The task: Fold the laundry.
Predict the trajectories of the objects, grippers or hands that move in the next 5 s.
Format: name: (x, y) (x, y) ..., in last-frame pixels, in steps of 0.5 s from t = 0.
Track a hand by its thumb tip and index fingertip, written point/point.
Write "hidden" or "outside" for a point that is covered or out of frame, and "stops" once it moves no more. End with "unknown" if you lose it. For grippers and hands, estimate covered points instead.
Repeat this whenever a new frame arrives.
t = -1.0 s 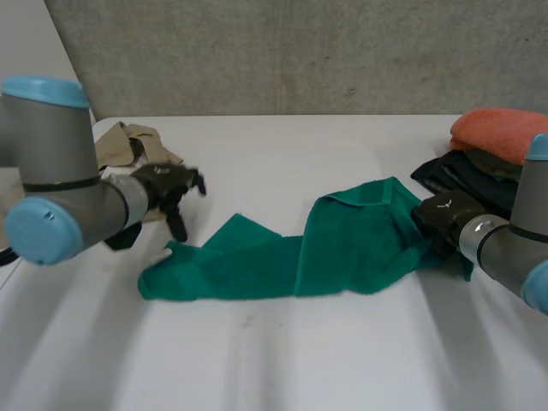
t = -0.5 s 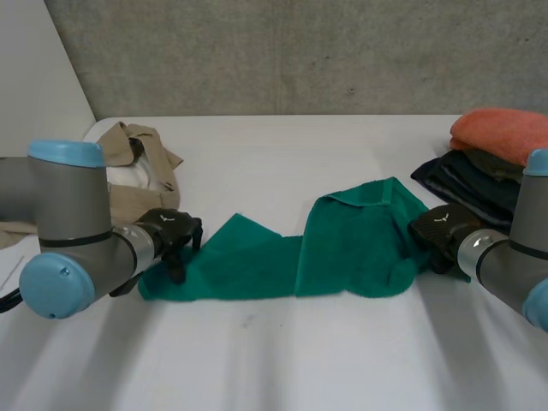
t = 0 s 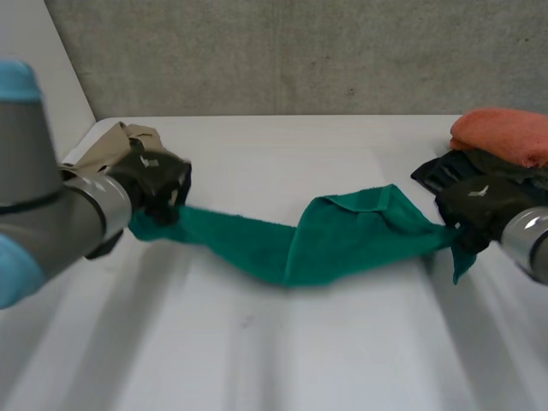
green towel: (313, 235) (270, 253) (277, 242) (277, 212) (254, 170) (245, 228) (253, 189) (283, 119) (321, 235) stops
left robot hand: (169, 220)/(180, 208) (182, 114)/(192, 101) (189, 92)/(202, 75) (178, 77)/(192, 60) outside (178, 17)/(187, 7) outside (140, 101)/(156, 75) (180, 257)/(202, 197) (178, 255)/(200, 203) (177, 253)/(198, 210)
right robot hand: (464, 245)/(450, 228) (366, 352)/(321, 279) (340, 256)/(323, 206) (354, 203)/(342, 181) (354, 281)/(324, 235) (367, 246)/(342, 171) (333, 212)/(329, 183) (440, 132)/(426, 105) (437, 275)/(411, 224) (448, 274)/(425, 234) (460, 272)/(439, 243)

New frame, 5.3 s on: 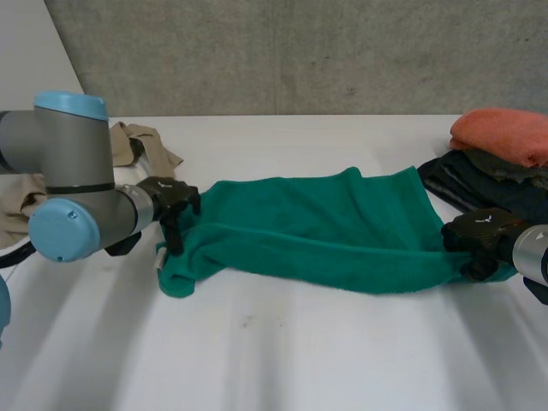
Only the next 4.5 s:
green towel: (321, 235) (323, 219) (298, 95) (296, 152) (316, 268) (313, 217) (303, 128) (297, 82) (307, 212) (313, 289)
left robot hand: (176, 252)/(197, 214) (176, 226)/(190, 202) outside (152, 204)/(161, 190) (119, 320)/(139, 304) outside outside outside outside (90, 328)/(111, 314)
right robot hand: (467, 271)/(448, 248) (470, 227)/(453, 206) outside (454, 212)/(438, 190) (510, 318)/(489, 297) (525, 254)/(508, 233) (527, 141)/(516, 120) (528, 81)/(521, 60) (529, 228)/(513, 207) (529, 317)/(509, 296)

